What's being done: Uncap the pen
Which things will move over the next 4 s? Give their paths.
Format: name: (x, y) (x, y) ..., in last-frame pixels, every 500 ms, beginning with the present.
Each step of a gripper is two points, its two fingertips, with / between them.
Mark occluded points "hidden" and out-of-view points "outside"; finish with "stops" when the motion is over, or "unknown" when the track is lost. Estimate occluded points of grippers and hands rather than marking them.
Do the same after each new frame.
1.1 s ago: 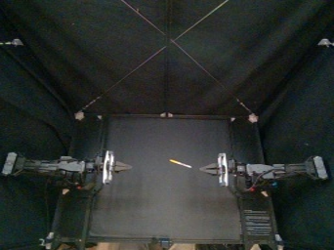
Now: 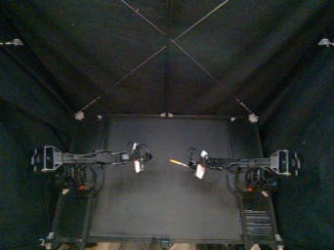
white pen with orange cap: (181, 164) (180, 164) (180, 164) (176, 164) (168, 165) (165, 166) stops
robot's left gripper: (154, 158)/(154, 158) (156, 153)/(157, 160) (156, 152)/(157, 162) (155, 157)/(156, 167) (156, 160)/(156, 170) (157, 161)/(157, 171) (157, 162)/(158, 169) (155, 163)/(156, 169) (152, 163)/(153, 168)
robot's right gripper: (193, 169)/(193, 168) (189, 172)/(191, 165) (191, 173)/(193, 166) (187, 170)/(187, 168) (179, 170)/(180, 168) (177, 172)/(177, 169) (176, 171)/(176, 168) (178, 171)/(178, 169) (180, 171)/(180, 168)

